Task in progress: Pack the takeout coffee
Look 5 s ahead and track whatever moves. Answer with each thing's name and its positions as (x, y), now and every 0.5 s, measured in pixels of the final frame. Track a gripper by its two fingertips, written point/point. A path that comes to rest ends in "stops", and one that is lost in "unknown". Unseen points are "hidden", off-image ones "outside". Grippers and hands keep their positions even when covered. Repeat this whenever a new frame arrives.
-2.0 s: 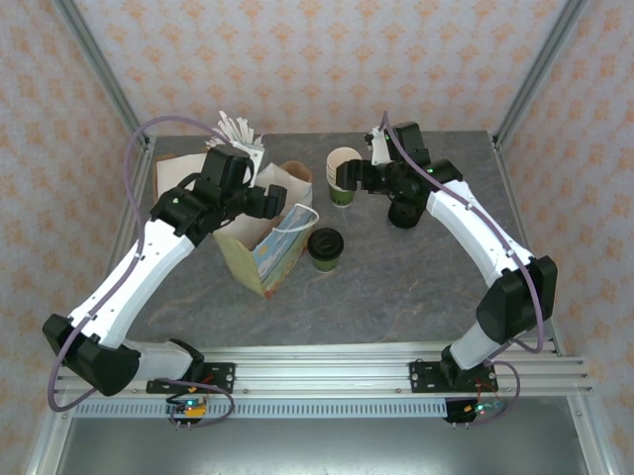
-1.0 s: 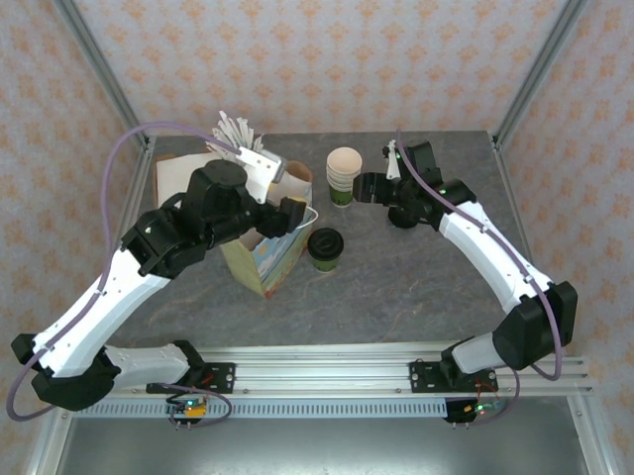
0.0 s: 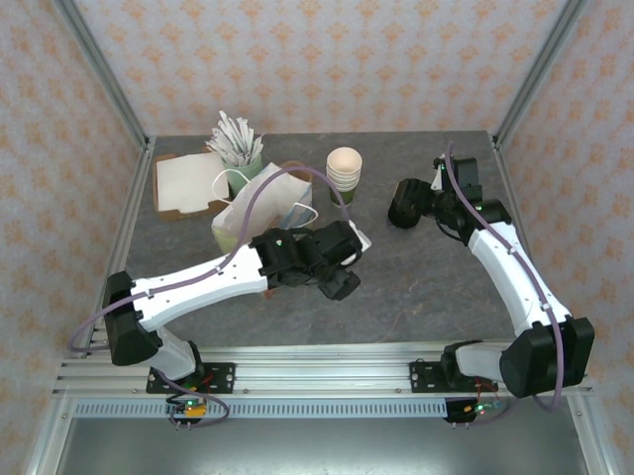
green coffee cup with black lid: hidden hidden (325, 249) (325, 249) (325, 249) (325, 249) (325, 249) (325, 249) (325, 249) (325, 251) (321, 273)
robot's left gripper: (331, 258)/(350, 279) (317, 244)/(341, 265) (314, 233)/(339, 253) (314, 234)/(338, 252) (314, 233)/(338, 249) (315, 233)/(339, 249) (315, 232)/(340, 248) (315, 232)/(340, 249) (315, 234)/(339, 250) (315, 237)/(337, 251) (312, 255)/(333, 273)

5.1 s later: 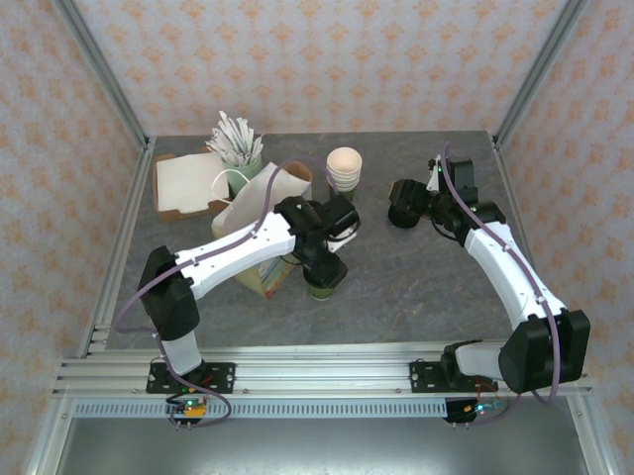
green coffee cup with black lid: (320, 278) (317, 291) (316, 291) (316, 291) (316, 291) (316, 291) (316, 291) (328, 279) (330, 239) (300, 185) (269, 168)
robot's left gripper: (312, 260)/(332, 278) (309, 274)/(329, 294) (307, 274)/(328, 296) (306, 275)/(326, 296) (307, 275)/(326, 295) (308, 276)/(325, 294) (308, 277)/(325, 294) (315, 270)/(332, 288) (318, 227)/(337, 247) (271, 174)/(296, 188) (244, 164)/(271, 177)

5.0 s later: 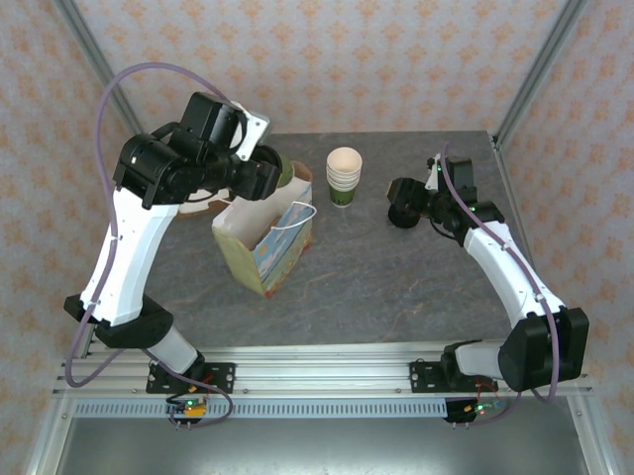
green coffee cup with black lid: (269, 168) (263, 192) (259, 203) (258, 212) (254, 226) (251, 230) (253, 229) (255, 229) (257, 227) stops
colourful paper bag: (265, 230) (265, 230) (265, 230) (265, 230) (265, 230) (264, 228) (266, 226) (268, 223) (270, 221) stops
robot's left gripper: (244, 164)/(271, 176) (242, 187)/(267, 200) (240, 193)/(264, 206) (244, 199)/(267, 213) (241, 212)/(263, 225) (235, 216)/(257, 228) (242, 220)/(264, 231) (243, 221)/(265, 232) (246, 221)/(267, 234) stops
robot's right gripper: (394, 191)/(419, 200) (392, 191)/(417, 200) (391, 191)/(416, 200) (391, 193)/(415, 202) (387, 195)/(411, 204) (383, 197)/(406, 206) (382, 197)/(405, 206) (380, 198)/(403, 207) (378, 200)/(402, 208) (351, 184)/(370, 187) (311, 181)/(325, 178)

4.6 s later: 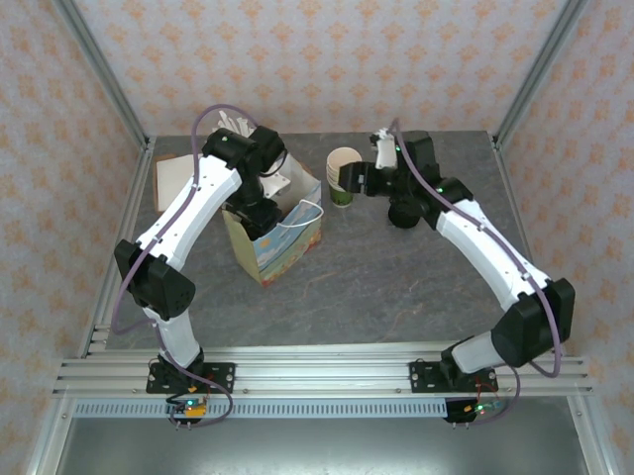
green coffee cup with black lid: (260, 226) (260, 226) (261, 226) (261, 226) (261, 226) (261, 226) (262, 231) (263, 233) (263, 237) stops
robot's right gripper: (339, 176)/(357, 176) (309, 181)/(322, 178) (306, 175)/(316, 172) (305, 173)/(307, 172) stops

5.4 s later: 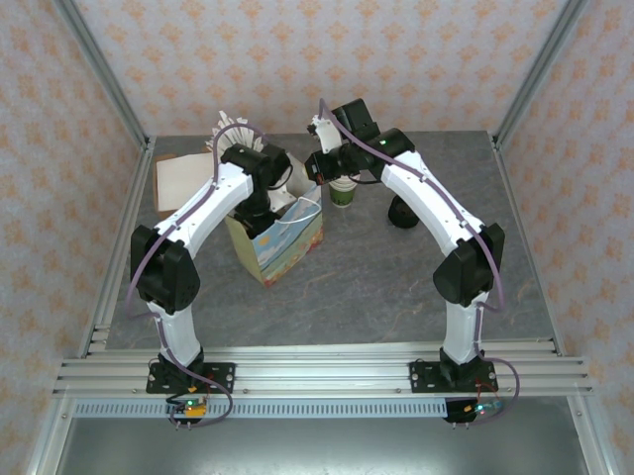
robot's left gripper: (255, 230)/(272, 244) (256, 231)/(272, 244) (256, 231)/(273, 245) (256, 232)/(273, 245) (257, 234)/(274, 248) (258, 234)/(274, 248) (258, 231)/(277, 246) (258, 221)/(280, 237) (256, 206)/(281, 223) (250, 189)/(278, 206) (237, 164)/(271, 177)

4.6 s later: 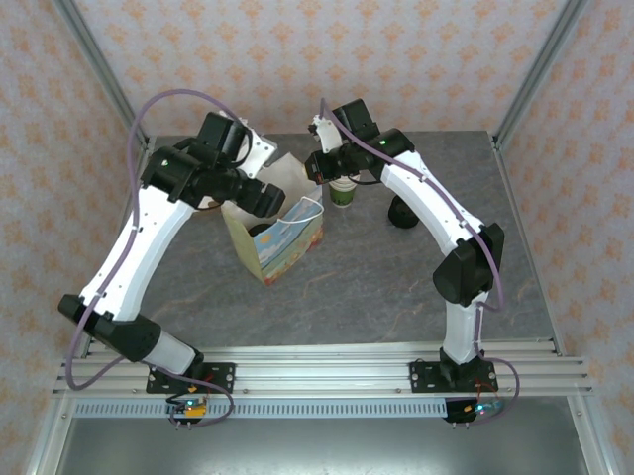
white wrapped straw: hidden hidden (232, 145) (232, 145) (232, 145) (230, 136) (229, 124) (261, 189) (265, 215) stops
robot's left gripper: (248, 183)/(277, 200) (229, 159)/(264, 169) (190, 142)/(220, 137) (213, 134)/(227, 131) (218, 135)/(223, 134) (214, 119)/(214, 119) (198, 113)/(198, 113) (242, 169)/(242, 169) (256, 171)/(271, 173) (158, 162)/(180, 154) (169, 195)/(190, 185)
robot's right gripper: (307, 173)/(308, 173) (296, 166)/(317, 162) (300, 138)/(328, 135) (303, 142)/(331, 140) (303, 146)/(331, 143) (306, 148)/(334, 146) (323, 142)/(355, 138) (343, 148)/(376, 145) (343, 156)/(375, 153) (330, 176)/(359, 168) (329, 182)/(358, 174)

